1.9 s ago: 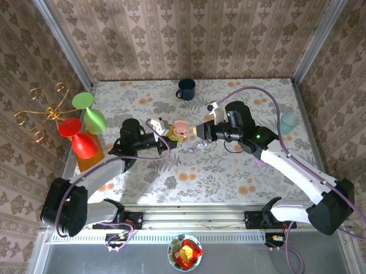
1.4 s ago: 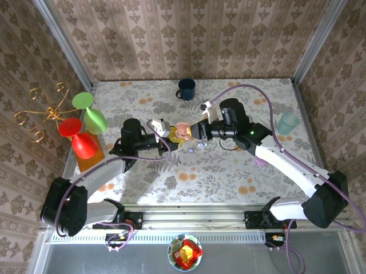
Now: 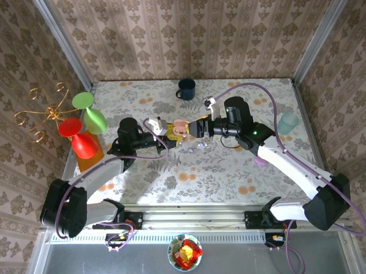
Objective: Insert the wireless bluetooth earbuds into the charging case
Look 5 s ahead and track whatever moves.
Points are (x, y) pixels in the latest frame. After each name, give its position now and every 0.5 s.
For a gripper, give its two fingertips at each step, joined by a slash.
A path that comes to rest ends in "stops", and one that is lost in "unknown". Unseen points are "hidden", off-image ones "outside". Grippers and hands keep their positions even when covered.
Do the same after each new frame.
pink earbud charging case: (180, 127) (179, 128) (177, 122) (177, 117) (177, 117) (186, 113) (207, 118) (213, 121) (213, 124) stops
robot's left gripper: (180, 130)/(182, 137) (178, 128)/(180, 135) (177, 122)/(179, 128) (178, 117)/(180, 123) (177, 116)/(180, 123) (173, 114)/(181, 130) (170, 125)/(183, 142) (168, 133)/(181, 149) (147, 144)/(163, 156) (125, 155)/(141, 160) (121, 163)/(135, 165)
robot's right gripper: (186, 126)/(195, 122) (179, 124)/(186, 120) (186, 115)/(194, 116) (184, 114)/(187, 118) (182, 117)/(183, 119) (187, 115)/(189, 117) (215, 115)/(217, 118) (214, 121)/(221, 128) (212, 116)/(224, 122) (207, 122)/(219, 126) (207, 122)/(219, 127)

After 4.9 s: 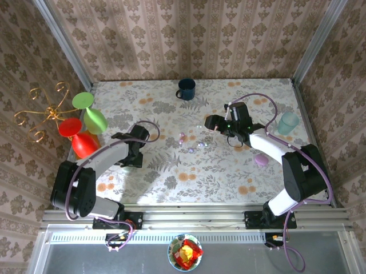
mint green earbud charging case: (129, 166) (129, 166) hidden hidden hidden (190, 140) (192, 137) (194, 132) (193, 108) (190, 107) (189, 108)
robot's left gripper: (121, 162)/(135, 163) (121, 166)/(134, 168) (126, 166)/(135, 167) (145, 158)/(153, 160) (170, 147)/(176, 151) (187, 140)/(191, 146) (189, 140)/(192, 146) (181, 128)/(193, 145) (177, 114)/(189, 131) (183, 109)/(192, 127) (188, 108)/(192, 125)
robot's right gripper: (207, 122)/(219, 126) (207, 122)/(219, 126) (207, 122)/(219, 127) (207, 125)/(218, 130) (203, 133)/(213, 139) (193, 136)/(200, 142) (192, 138)/(195, 141) (197, 128)/(199, 131) (199, 107)/(199, 110) (197, 104)/(196, 107) (196, 106)/(194, 109)

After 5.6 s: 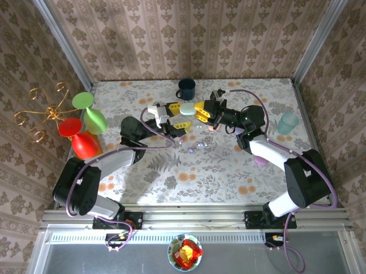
mint green earbud charging case: (188, 109) (188, 109) (187, 109) (187, 110) (186, 110) (186, 111) (185, 115) (183, 122) (182, 125) stops
robot's left gripper: (187, 108)/(191, 122) (188, 107)/(192, 120) (188, 108)/(191, 118) (188, 107)/(192, 118) (189, 107)/(192, 120) (189, 109)/(192, 117) (189, 111)/(191, 119) (185, 122)/(186, 129) (183, 126)/(185, 132) (184, 129)/(185, 136) (184, 129)/(185, 136)
robot's right gripper: (195, 107)/(194, 110) (194, 107)/(193, 110) (194, 108)/(193, 111) (194, 108)/(193, 111) (194, 108)/(193, 111) (194, 109)/(193, 112) (198, 106)/(196, 116) (191, 122)/(201, 115) (185, 132)/(194, 117) (188, 120)/(198, 109) (186, 123)/(194, 112)

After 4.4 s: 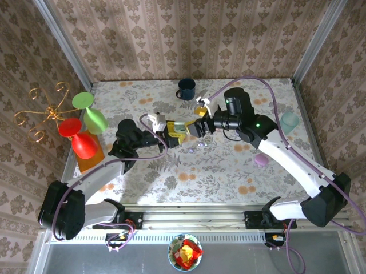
mint green earbud charging case: (180, 127) (181, 127) (181, 124) (177, 120) (172, 116) stops
robot's left gripper: (183, 128)/(185, 134) (184, 129)/(185, 137) (183, 127)/(185, 134) (179, 124)/(181, 131) (174, 120)/(177, 126) stops
robot's right gripper: (186, 124)/(195, 112) (187, 121)/(195, 111) (191, 123)/(199, 112) (211, 118)/(221, 118) (206, 135)/(216, 138) (195, 119)/(204, 122) (190, 122)/(200, 123) (191, 125)/(201, 126) (190, 128)/(199, 130) (195, 124)/(203, 126) (194, 123)/(202, 125)

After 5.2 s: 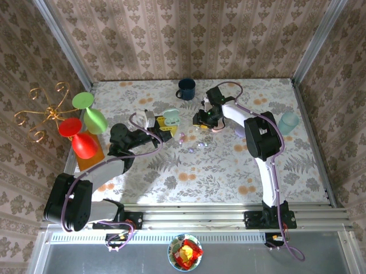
robot's left gripper: (174, 120)/(176, 126) (174, 120)/(176, 126) (173, 120)/(176, 126) (172, 120)/(175, 126) (173, 119)/(177, 124) (176, 119)/(181, 125) (179, 120)/(183, 126) (179, 120)/(183, 126) (179, 119)/(183, 125) stops
robot's right gripper: (194, 124)/(201, 126) (195, 126)/(200, 127) (196, 127)/(199, 128) (198, 127)/(201, 128) (202, 122)/(205, 123) (196, 129)/(199, 129) (183, 121)/(186, 121) (178, 120)/(181, 119) (177, 121)/(180, 121) (175, 121)/(180, 120) (194, 125)/(201, 125)

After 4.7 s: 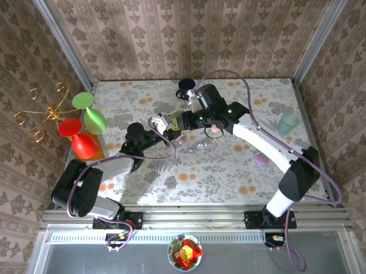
mint green earbud charging case: (177, 118) (177, 116) (177, 115) (176, 115) (176, 115) (174, 116) (166, 116) (155, 112) (155, 112) (155, 112) (151, 111)
mint green earbud: hidden (179, 119) (179, 119) (179, 119) (178, 119) (176, 120) (168, 120) (158, 115) (158, 116) (158, 116) (154, 114)
mint green earbud: (205, 144) (205, 144) (205, 144) (205, 145) (203, 147) (202, 149) (200, 150) hidden hidden hidden hidden
robot's left gripper: (179, 118)/(183, 124) (178, 117)/(182, 122) (177, 116)/(182, 122) (177, 117)/(181, 123) (177, 118)/(181, 124) (177, 118)/(181, 124) (163, 117)/(168, 122) (156, 114)/(161, 119) stops
robot's right gripper: (178, 123)/(184, 122) (206, 130)/(213, 132) (204, 139)/(208, 140) (203, 136)/(206, 137) (207, 143)/(209, 143) (205, 150)/(207, 151) (201, 149)/(205, 149) (199, 151)/(209, 150) (201, 152)/(211, 150) (206, 152)/(216, 150) (202, 150)/(212, 147)

